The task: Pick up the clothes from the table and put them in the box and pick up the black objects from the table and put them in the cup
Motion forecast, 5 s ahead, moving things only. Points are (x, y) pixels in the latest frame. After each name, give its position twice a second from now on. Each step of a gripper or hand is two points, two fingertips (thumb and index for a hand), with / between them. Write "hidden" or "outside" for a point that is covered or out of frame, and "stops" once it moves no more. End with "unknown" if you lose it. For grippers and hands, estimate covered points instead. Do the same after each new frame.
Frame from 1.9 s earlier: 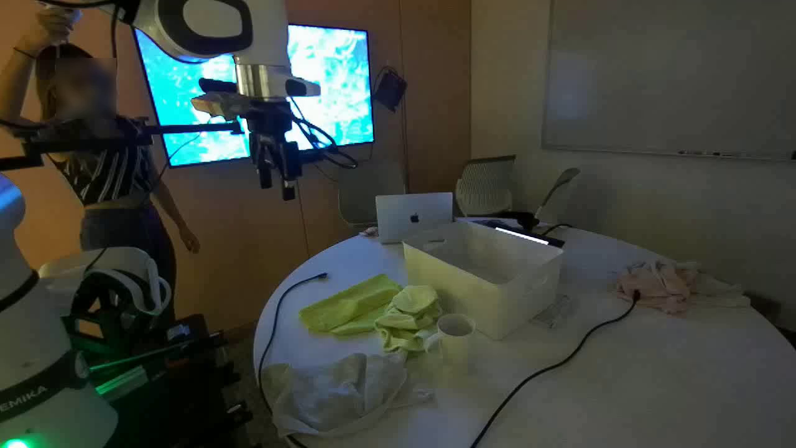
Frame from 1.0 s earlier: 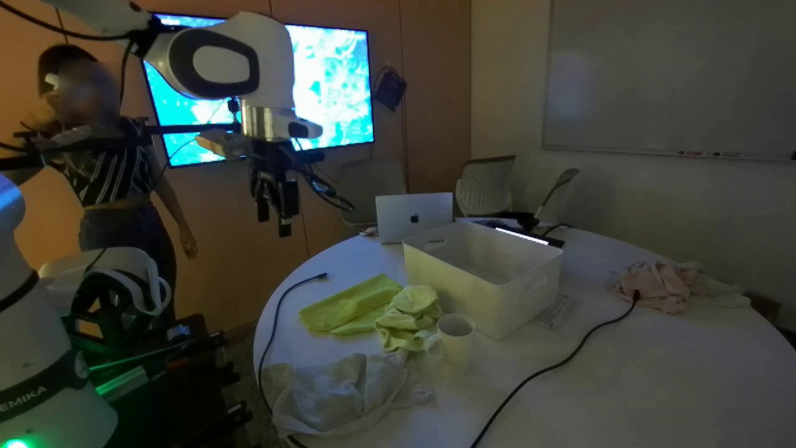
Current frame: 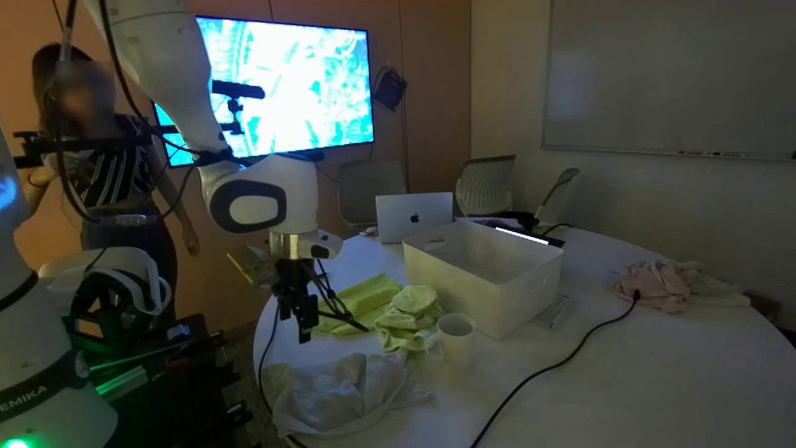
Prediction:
white cloth: (340, 393) (340, 393) (340, 393) (340, 393) (340, 392) (342, 386) (345, 364) (351, 325) (342, 302) (329, 283) (316, 270)
hand on the left: (62, 152)/(76, 159) (70, 166)/(82, 177) (63, 171)/(77, 180) (67, 172)/(80, 182) (71, 169)/(85, 179) (82, 132)/(98, 139) (78, 122)/(93, 130) (97, 74)/(112, 83) (107, 67)/(122, 76) (114, 71)/(128, 80) (121, 77)/(134, 86)
gripper: (306, 340)/(287, 320) (311, 377)/(296, 352) (307, 394)/(296, 367) (301, 409)/(294, 381) (301, 409)/(297, 389) (303, 395)/(301, 391) (313, 348)/(313, 348) (331, 286)/(331, 286) (330, 245)/(330, 245) (328, 225)/(328, 225) (309, 229)/(309, 229)

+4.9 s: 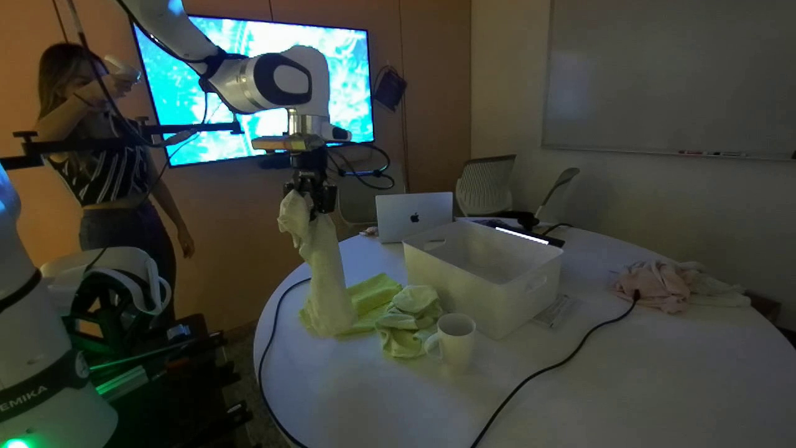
white cloth: (318, 266) (302, 292) (316, 311) (332, 326) (352, 309) (364, 271) (358, 252) (348, 249) (330, 280) (318, 308) (329, 319)
hand on the left: (119, 75)/(133, 83) (130, 96)/(141, 104) (152, 113)/(165, 121) (167, 120)/(181, 129) (135, 74)/(149, 84) (110, 42)/(123, 50) (114, 50)/(127, 58) (122, 66)/(135, 73) (136, 94)/(150, 103) (153, 119)/(167, 129) (172, 127)/(186, 136)
gripper: (312, 226)/(312, 226) (290, 248)/(290, 248) (307, 268)/(306, 268) (345, 287)/(344, 287) (370, 274)/(369, 274) (370, 221)/(369, 221) (359, 189)/(359, 189) (336, 204)/(336, 204) (307, 237)/(306, 237) (303, 273)/(301, 273) (332, 291)/(331, 291)

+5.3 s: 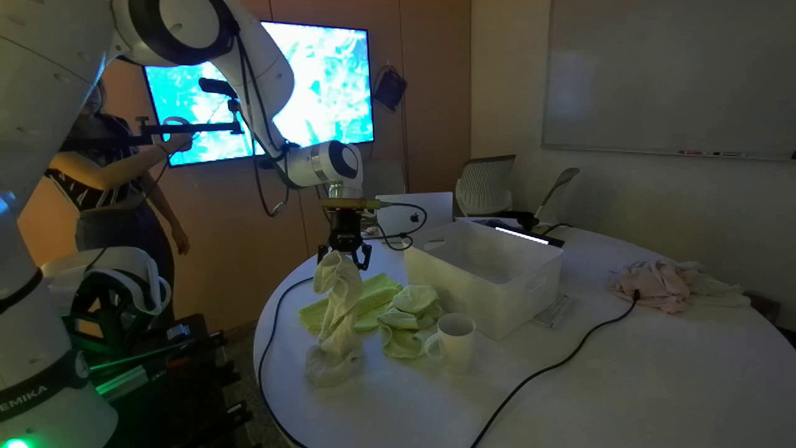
white cloth: (336, 320) (347, 317) (350, 333) stops
hand on the left: (179, 129)/(193, 138) (181, 140)/(195, 147) (164, 119)/(179, 127) (125, 120)/(139, 128) (107, 140)/(122, 148) (106, 150)/(121, 159) (114, 159)/(128, 167) (116, 159)/(131, 167) (116, 155)/(131, 163) (117, 148)/(132, 157) (130, 133)/(145, 142)
gripper: (347, 285)/(346, 285) (363, 276)/(362, 276) (371, 279)/(360, 282) (373, 264)/(345, 272) (351, 295)/(318, 302) (354, 314)/(320, 318) (366, 321)/(333, 327) (362, 329)/(329, 336) (365, 332)/(346, 337) (364, 334)/(363, 335) (378, 315)/(377, 316)

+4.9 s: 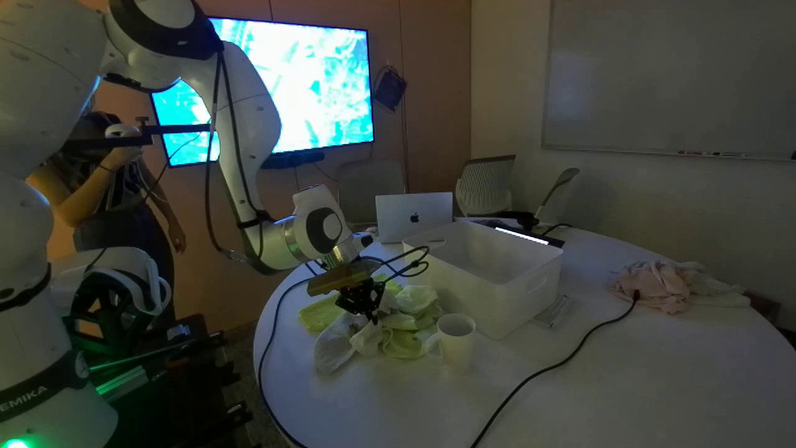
white cloth: (351, 332) (356, 328) (381, 317) (388, 288) (396, 259) (393, 230) (380, 218) (370, 213) (386, 208) (406, 202) (420, 201)
hand on the left: (127, 136)/(142, 144) (139, 124)/(153, 133) (152, 98)/(167, 107) (151, 71)/(165, 79) (151, 43)/(164, 51) (166, 32)/(179, 39) (189, 32)/(202, 39) (217, 37)/(229, 44) (244, 45)/(256, 52) (263, 53)/(274, 59) (273, 66)/(285, 73)
hand on the right: (185, 243)/(182, 253) (187, 244)/(183, 254) (187, 245)/(183, 255) (188, 246)/(185, 256) (190, 247)/(186, 257) (191, 247)/(188, 257) (197, 246)/(194, 255) (215, 243)/(212, 253) (220, 242)/(216, 251) stops
gripper: (375, 322)/(373, 323) (388, 300)/(387, 300) (407, 270)/(406, 270) (412, 237)/(411, 238) (400, 195)/(399, 195) (393, 163)/(392, 163) (377, 154)/(376, 155) (375, 151)/(374, 152) (381, 150)/(380, 150) (410, 148)/(409, 148) (426, 139)/(426, 140)

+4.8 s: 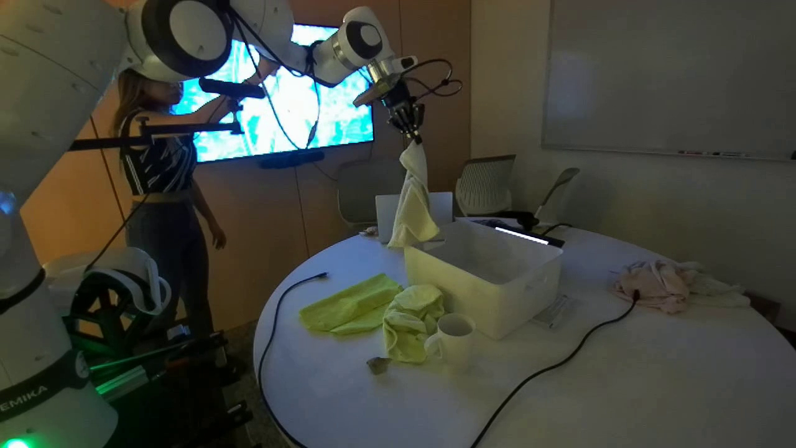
white cloth: (414, 202) (428, 199) (427, 200) (424, 264) stops
hand on the left: (269, 59)/(280, 65) (278, 79)/(290, 88) (267, 124)/(281, 132) (240, 132)/(253, 139) (141, 147)/(155, 152) outside (137, 147)/(152, 156) (141, 147)/(156, 155) (149, 144)/(163, 153) (157, 141)/(170, 150) (162, 139)/(175, 148)
gripper: (421, 143)/(420, 143) (432, 137)/(432, 137) (427, 140)/(427, 141) (421, 137)/(415, 145) (443, 219)/(422, 223) (443, 270)/(418, 266) (433, 279)/(405, 274) (434, 287)/(407, 279) (429, 271)/(403, 263) stops

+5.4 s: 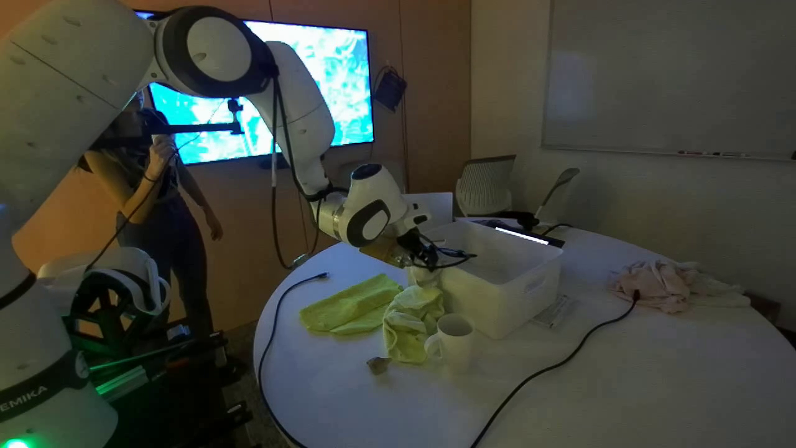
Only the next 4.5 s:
white cloth: (424, 270) (423, 267) (423, 257) (422, 245) (425, 245) (430, 247) hidden hidden hidden hidden
hand on the left: (159, 139)/(173, 148) (158, 128)/(172, 136) (162, 104)/(176, 113) (201, 120)/(214, 128) (214, 128)/(226, 135) (219, 132)/(231, 138) (152, 122)/(166, 129) (103, 104)/(117, 111) (95, 121)/(111, 129) (106, 149)/(122, 157)
gripper: (432, 268)/(413, 261) (427, 266)/(421, 264) (424, 252)/(421, 252) (422, 227)/(419, 227) (422, 230)/(420, 230) (433, 232)/(430, 232) (438, 233)/(424, 231) (430, 225)/(407, 223) (403, 258)/(380, 252) (377, 313)/(355, 300)

